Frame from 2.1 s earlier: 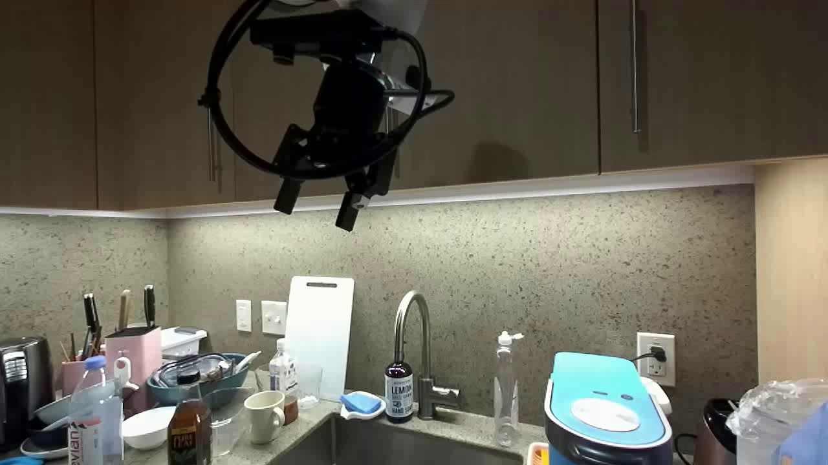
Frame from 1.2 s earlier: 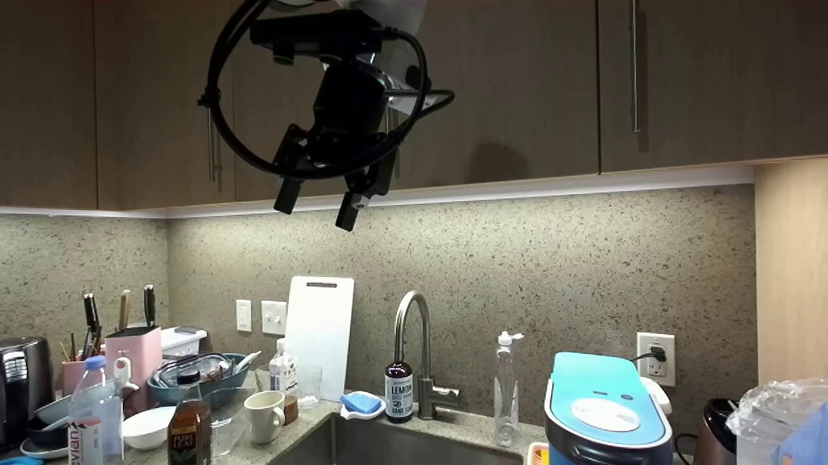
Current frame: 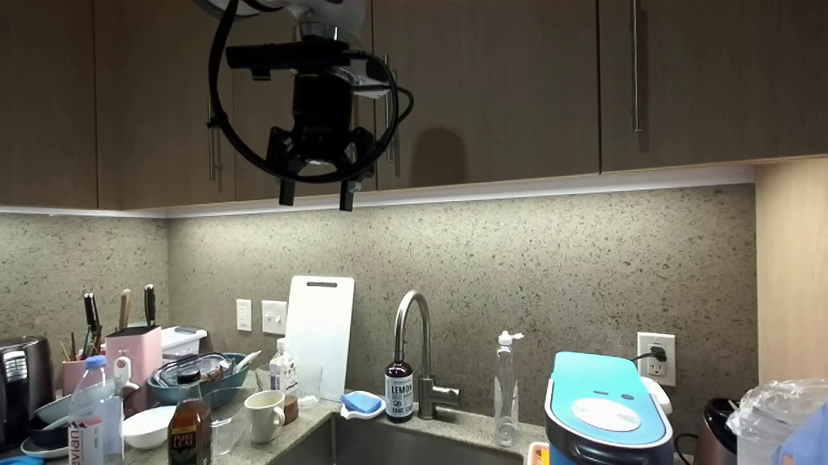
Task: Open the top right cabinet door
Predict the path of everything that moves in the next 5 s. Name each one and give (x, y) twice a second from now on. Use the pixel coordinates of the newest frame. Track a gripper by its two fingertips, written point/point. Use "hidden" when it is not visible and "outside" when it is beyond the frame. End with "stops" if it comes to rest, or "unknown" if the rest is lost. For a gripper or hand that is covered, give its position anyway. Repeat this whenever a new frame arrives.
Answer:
gripper: (342, 213)/(287, 207) (368, 194)/(318, 191) (389, 166)/(342, 167) (397, 127)/(354, 131) (400, 110)/(358, 115) (411, 111)/(371, 117) (412, 112)/(372, 118) (410, 115)/(381, 119) (394, 116)/(385, 117) (392, 113)/(388, 113) (387, 107)/(383, 107)

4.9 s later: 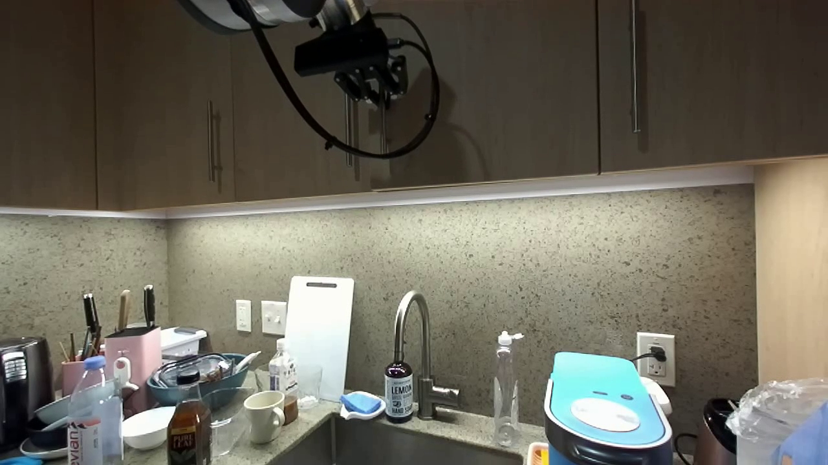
gripper: (388, 108)/(384, 109) (384, 82)/(380, 83) (379, 74)/(375, 74) (378, 70)/(374, 71) (379, 71)/(375, 71) (379, 61)/(374, 61) (378, 47)/(374, 48) (378, 48)/(373, 48) (381, 37)/(377, 37) (385, 24)/(381, 25) (386, 24)/(381, 25)

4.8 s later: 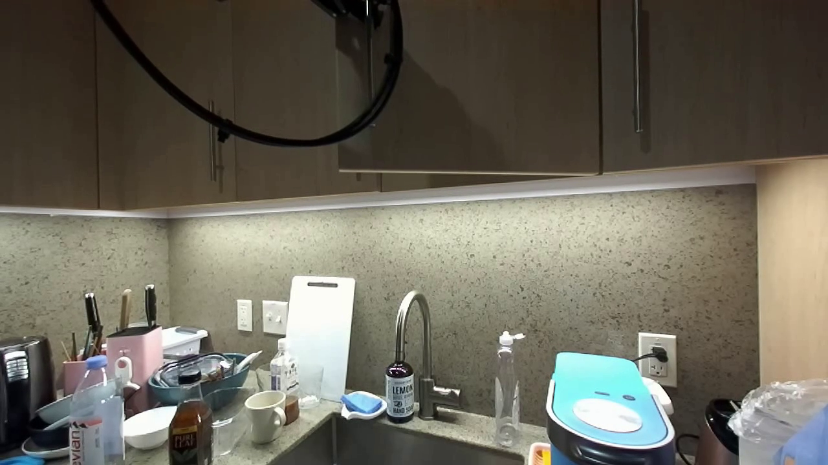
gripper: (386, 24)/(381, 25) (384, 26)/(379, 26) (386, 20)/(382, 21) (390, 12)/(385, 13) outside outside outside outside outside stops

